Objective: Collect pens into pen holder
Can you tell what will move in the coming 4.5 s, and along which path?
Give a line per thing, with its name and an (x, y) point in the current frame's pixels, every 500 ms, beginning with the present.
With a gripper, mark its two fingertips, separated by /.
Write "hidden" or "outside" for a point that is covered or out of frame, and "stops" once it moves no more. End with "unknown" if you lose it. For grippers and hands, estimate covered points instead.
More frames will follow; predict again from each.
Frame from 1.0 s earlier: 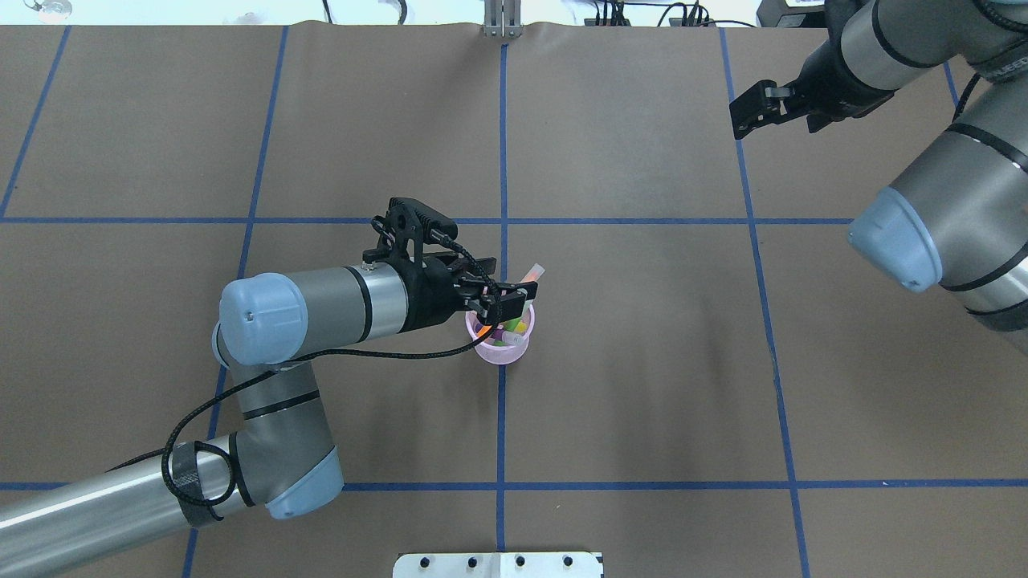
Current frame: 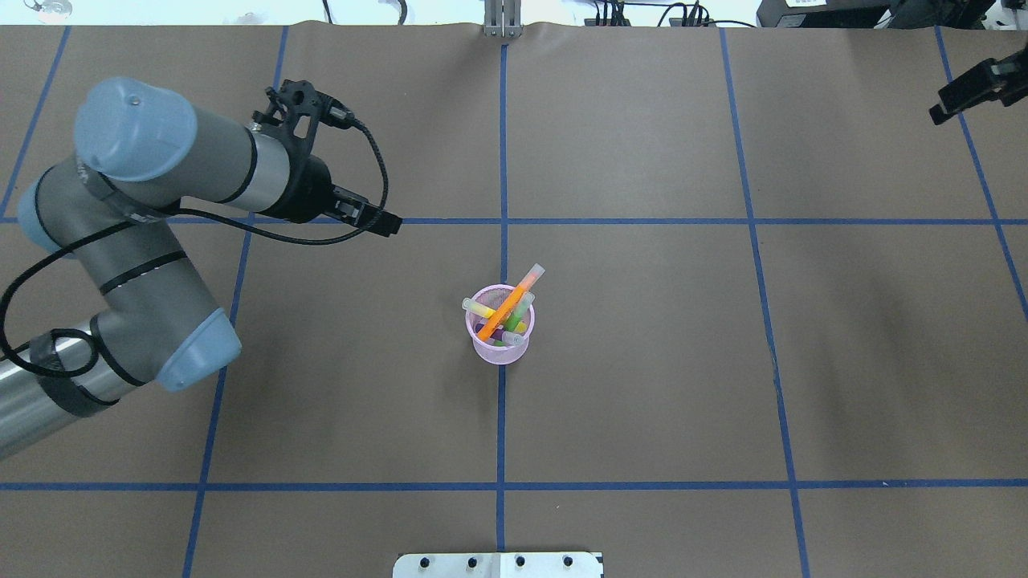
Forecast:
robot's left gripper: (343, 202)/(391, 227) (141, 183)/(191, 203) outside outside outside outside outside outside stops
robot's right gripper: (943, 122)/(1006, 105) outside outside outside outside outside outside outside outside outside

